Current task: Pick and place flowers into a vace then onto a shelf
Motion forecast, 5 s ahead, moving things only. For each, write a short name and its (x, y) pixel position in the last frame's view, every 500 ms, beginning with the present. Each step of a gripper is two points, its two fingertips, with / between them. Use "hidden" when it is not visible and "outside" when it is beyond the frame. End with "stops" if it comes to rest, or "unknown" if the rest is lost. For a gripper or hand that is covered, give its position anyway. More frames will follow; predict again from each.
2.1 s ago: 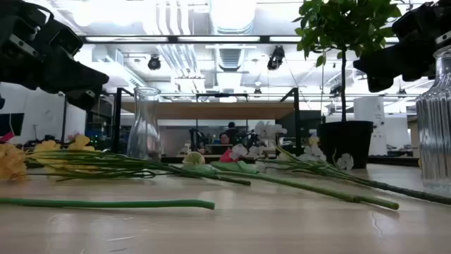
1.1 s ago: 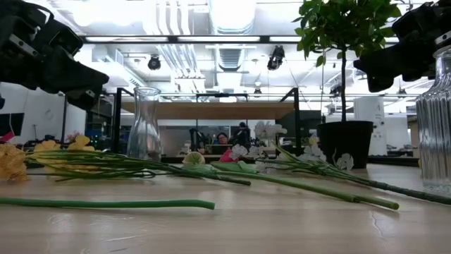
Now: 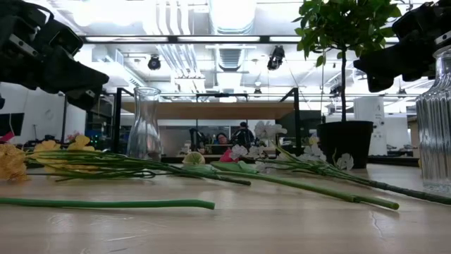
robot's left gripper: (104, 84)/(104, 84) (104, 84)/(104, 84) (104, 84)/(104, 84) (104, 84)/(104, 84) (104, 84)/(104, 84) (104, 84)/(104, 84) (104, 84)/(104, 84) (104, 84)/(104, 84) (104, 84)/(104, 84) (105, 82)/(105, 82) (107, 74)/(107, 74)
robot's right gripper: (359, 60)/(354, 64) (359, 60)/(354, 64) (359, 60)/(354, 64) (359, 60)/(354, 64) (359, 60)/(354, 64) (359, 60)/(354, 64) (359, 60)/(354, 64) (359, 60)/(354, 64) (359, 60)/(354, 64) (356, 56)/(351, 61) (355, 42)/(350, 48)

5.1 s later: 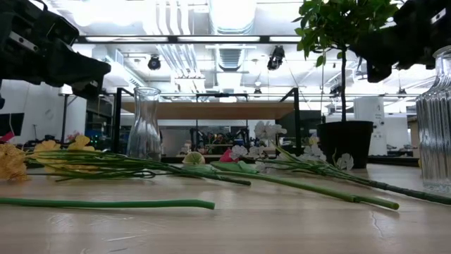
orange-red tulip: (434, 166) (434, 166) (434, 166) (434, 166) (434, 166) (434, 166) (434, 166) (433, 166) (428, 165) (422, 152) (399, 79)
robot's right gripper: (356, 38)/(350, 46) (365, 45)/(358, 64) (396, 60)/(396, 79) outside outside outside outside outside outside outside (421, 90)/(421, 90)

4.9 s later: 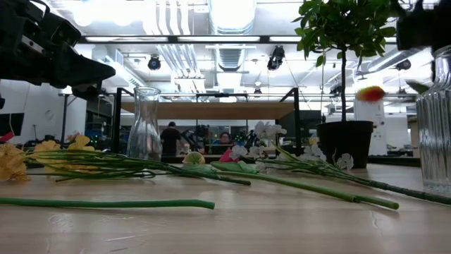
orange-red tulip: (403, 95) (384, 18) (392, 30) (398, 25) (404, 21) (412, 21) (419, 27) (420, 35) stops
ribbed glass vase: (437, 121) (437, 121) (437, 121) (437, 121) (437, 121) (437, 121) (435, 121) (431, 122) stops
robot's right gripper: (437, 106)/(437, 107) (368, 17)/(368, 18) outside outside outside outside outside outside outside outside outside

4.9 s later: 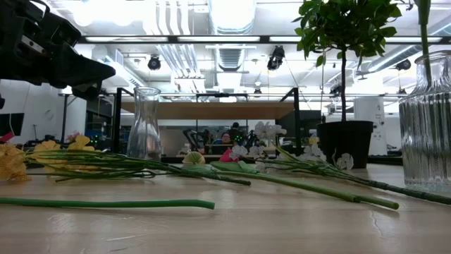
orange-red tulip: (425, 38) (416, 30) stops
robot's right gripper: outside outside outside outside outside outside/(329, 19) (318, 42)/(330, 56) (339, 42)/(351, 59) (351, 84)/(364, 93) (342, 95)/(355, 105) (332, 91)/(345, 101)

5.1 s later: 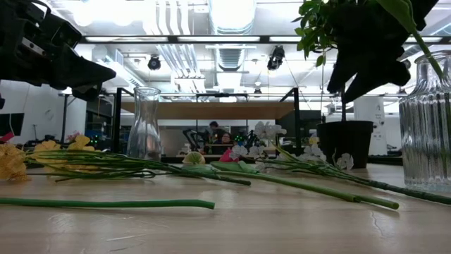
white blossom sprig: (319, 164) (319, 164) (319, 165) (319, 166) (323, 164) (321, 158) (317, 148) (314, 145) (312, 152) (311, 159) (310, 164)
robot's right gripper: (330, 92)/(343, 103) (330, 133)/(344, 138) (322, 155)/(342, 158) (326, 177)/(347, 177) (337, 168)/(345, 169) (341, 168)/(341, 168) (311, 126)/(311, 126) (316, 126)/(316, 127) (317, 124)/(326, 132) (329, 150)/(340, 157) (337, 181)/(347, 181)

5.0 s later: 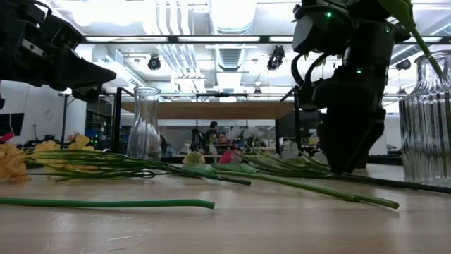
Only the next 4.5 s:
orange-red tulip: (413, 30) (423, 25) hidden (435, 4) (446, 28) (443, 13) stops
ribbed glass vase: (428, 123) (437, 123) hidden hidden hidden hidden hidden hidden hidden hidden
white blossom sprig: (310, 164) (314, 165) (288, 145) (271, 127) (250, 18) hidden hidden hidden hidden hidden
robot's right gripper: (337, 181)/(347, 181) (349, 181)/(350, 181) (328, 146)/(328, 146) (306, 124)/(306, 124) (300, 29)/(300, 29) outside outside outside outside outside

